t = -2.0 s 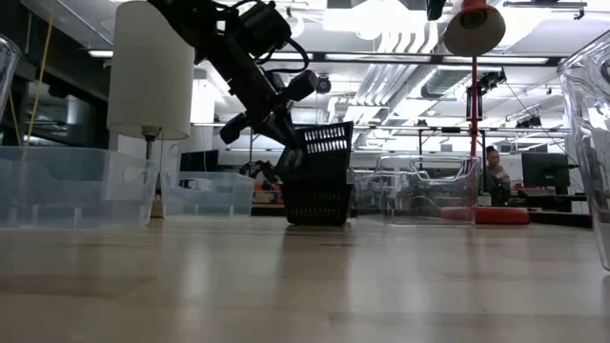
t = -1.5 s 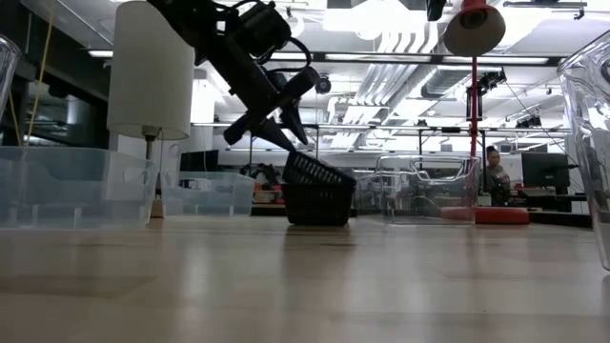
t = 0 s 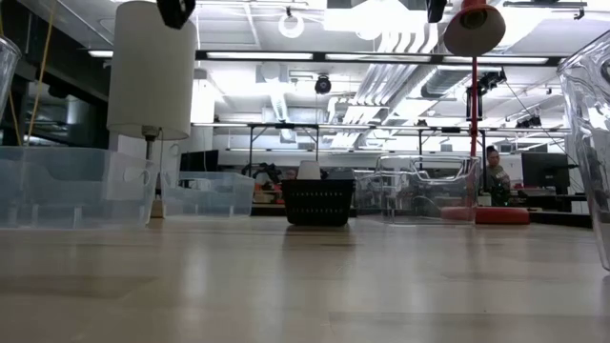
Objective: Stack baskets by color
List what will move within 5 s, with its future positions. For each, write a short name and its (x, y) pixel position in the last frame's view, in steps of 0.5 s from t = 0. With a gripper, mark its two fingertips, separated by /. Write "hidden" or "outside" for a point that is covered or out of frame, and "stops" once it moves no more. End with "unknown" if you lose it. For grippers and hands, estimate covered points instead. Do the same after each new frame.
frosted plastic bin: (72, 188) (72, 188) (72, 188) (72, 188) (143, 133) (213, 78) (217, 110) (212, 143) (211, 155) (211, 158) (211, 162)
robot's left gripper: outside (167, 32)/(162, 14) (58, 122)/(14, 91) (59, 189)/(17, 185) (60, 173)/(59, 173) (239, 41)/(239, 41) (257, 86)/(258, 86) (249, 117)/(249, 117) (263, 125)/(263, 125) (251, 132)/(251, 132) (249, 132)/(249, 132)

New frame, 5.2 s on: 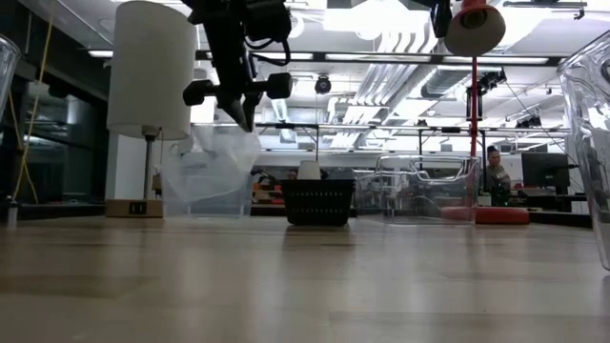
frosted plastic bin: (211, 163) (213, 163) (213, 163) (213, 163) (213, 163) (213, 163) (213, 155) (213, 116) (201, 136) (204, 141) (206, 147)
robot's left gripper: (248, 132)/(250, 132) (243, 131)/(258, 130) (244, 99)/(263, 96) (209, 72)/(205, 62) (207, 140)/(199, 143) (214, 146)/(208, 149) (216, 149)/(216, 149) (230, 97)/(230, 97) (217, 126)/(217, 126) (217, 158)/(217, 158) (234, 124)/(234, 124)

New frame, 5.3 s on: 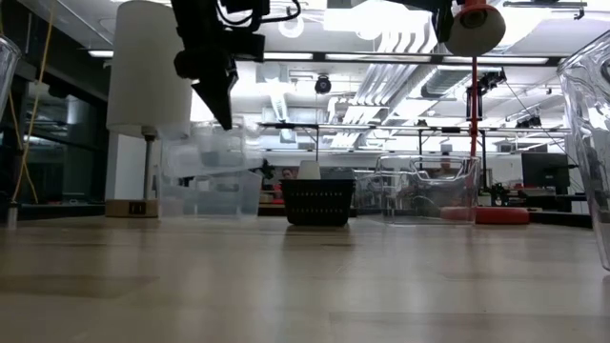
frosted plastic bin: (208, 150) (211, 156) (212, 164) (213, 173) (214, 181) stops
robot's left gripper: (231, 130)/(231, 130) (230, 139)/(230, 139) (232, 138)/(232, 138) (251, 113)/(250, 112) outside outside stops

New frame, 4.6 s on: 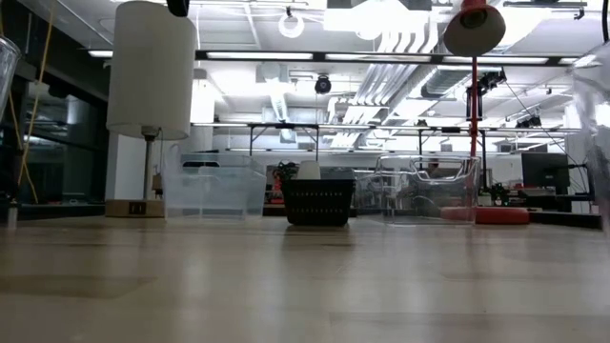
black perforated basket: (318, 200) (318, 200) (318, 200) (318, 200) (318, 200) (318, 200) (331, 200) (341, 200) stops
black perforated basket: (318, 205) (318, 205) (318, 205) (318, 205) (318, 205) (318, 205) (331, 205) (341, 205) stops
frosted plastic bin: (214, 183) (214, 183) (214, 183) (214, 183) (222, 183) (231, 183) (243, 183) (253, 183) stops
frosted plastic bin: (214, 194) (214, 194) (214, 194) (214, 194) (222, 194) (231, 194) (243, 194) (253, 194) stops
frosted plastic bin: hidden hidden (429, 3) (303, 39) (264, 80) (246, 124) (256, 129) (262, 135) (255, 146) stops
clear acrylic bin: (600, 148) (587, 156) stops
robot's right gripper: outside outside outside outside (253, 92)/(253, 92) (254, 121)/(254, 121) (270, 126)/(270, 126) (275, 128)/(274, 128) (295, 110)/(292, 107) (291, 83)/(297, 94) (279, 139)/(295, 149)

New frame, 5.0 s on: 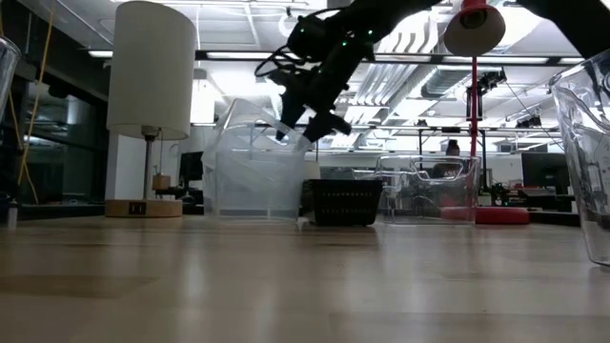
frosted plastic bin: (253, 183) (253, 183) (253, 183) (252, 175) (251, 162) (251, 159) (250, 157) (249, 159) (245, 160) stops
frosted plastic bin: (255, 146) (255, 146) (256, 146) (255, 140) (254, 128) (256, 121) (256, 117) (251, 122) (245, 129) stops
robot's right gripper: (279, 139)/(295, 149) (282, 155)/(290, 158) (280, 166)/(287, 169) (281, 165)/(281, 165) (282, 145)/(282, 145) (281, 138)/(281, 138) (276, 133)/(276, 133) (275, 137)/(275, 137) (265, 130)/(277, 137) (262, 93)/(272, 105) (236, 53)/(240, 70)

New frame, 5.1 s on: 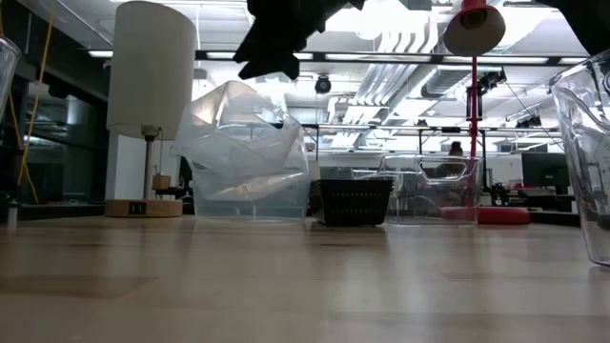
black perforated basket: (351, 200) (351, 200) (353, 200) (356, 201) (359, 201) (363, 201) stops
black perforated basket: (351, 205) (351, 205) (353, 205) (356, 205) (359, 206) (363, 206) stops
frosted plastic bin: (242, 160) (242, 160) (248, 166) (256, 174) (264, 182) (276, 181) stops
frosted plastic bin: (251, 195) (251, 195) (254, 195) (259, 195) (264, 195) (276, 195) stops
frosted plastic bin: (243, 129) (243, 129) (250, 119) (260, 107) (269, 94) (276, 124) (283, 136) (280, 152) (279, 157) stops
robot's right gripper: (240, 61)/(244, 76) (246, 91)/(250, 101) (241, 82)/(242, 83) (260, 35)/(260, 35) (254, 60)/(254, 60) (270, 109)/(270, 109) (274, 114)/(274, 114) (266, 71)/(266, 73) (308, 68)/(306, 76) (358, 109)/(360, 116) (344, 159)/(344, 159)

